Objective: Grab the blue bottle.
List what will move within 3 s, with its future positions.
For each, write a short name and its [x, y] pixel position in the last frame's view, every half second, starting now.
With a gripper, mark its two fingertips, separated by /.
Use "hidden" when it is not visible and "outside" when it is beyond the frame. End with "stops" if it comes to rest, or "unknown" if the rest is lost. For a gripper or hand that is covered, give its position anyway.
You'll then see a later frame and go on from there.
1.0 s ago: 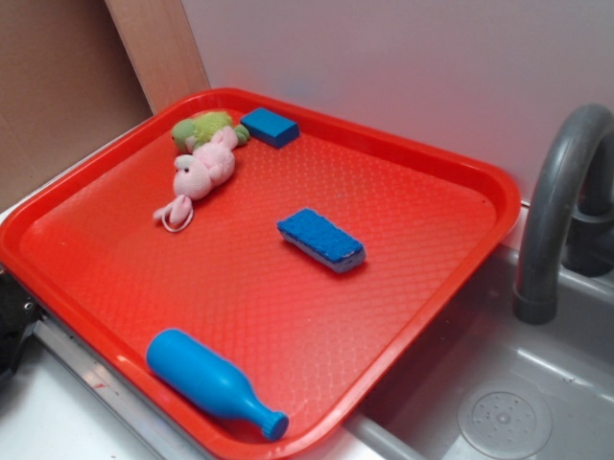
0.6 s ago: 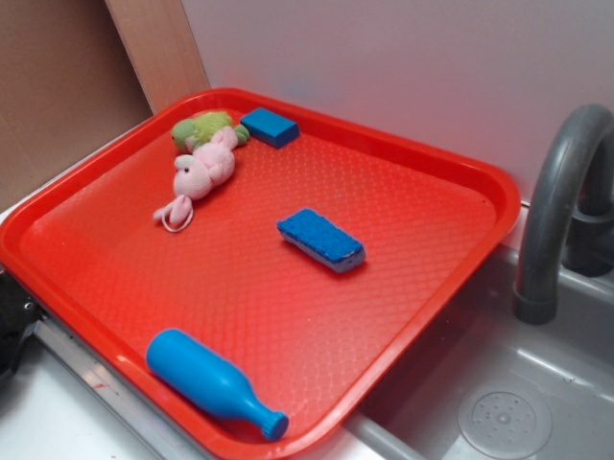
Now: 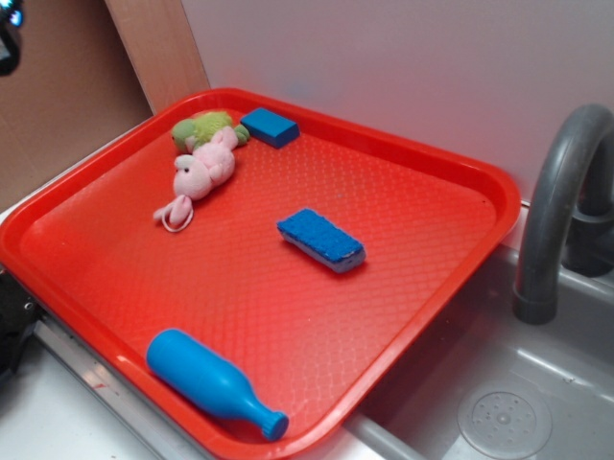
blue bottle: [212, 382] [212, 382] [212, 382] [213, 383] [215, 383] [212, 370] [192, 300]
robot's right gripper: [22, 32]/[18, 63] [107, 122]/[45, 169] [134, 251]/[48, 295] [169, 322]/[88, 366] [194, 348]/[116, 395] [213, 368]/[157, 410] [166, 277]/[127, 325]

